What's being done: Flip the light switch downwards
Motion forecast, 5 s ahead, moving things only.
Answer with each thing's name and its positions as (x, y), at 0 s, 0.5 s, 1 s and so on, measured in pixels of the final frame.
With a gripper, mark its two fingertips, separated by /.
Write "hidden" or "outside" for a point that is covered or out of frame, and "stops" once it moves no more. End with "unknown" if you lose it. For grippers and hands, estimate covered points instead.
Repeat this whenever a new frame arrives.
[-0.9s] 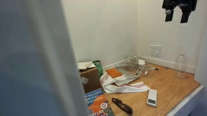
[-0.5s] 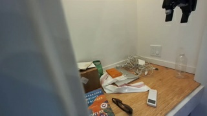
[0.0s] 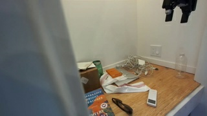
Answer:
gripper: (183, 23)/(169, 22) (183, 23)/(169, 22) (170, 24)/(154, 24) (164, 34)/(150, 35) (158, 43)/(153, 43) (155, 47)/(155, 47) (154, 49)/(154, 49) (155, 49)/(155, 49) (157, 53)/(157, 53) (156, 54)/(156, 54) (156, 54)/(156, 54)

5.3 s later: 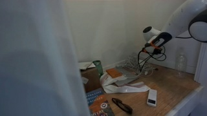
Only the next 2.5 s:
gripper: (156, 54)/(156, 54) (154, 56)/(154, 56) (153, 52)/(149, 52) (155, 47)/(146, 49) (160, 48)/(148, 51) unknown

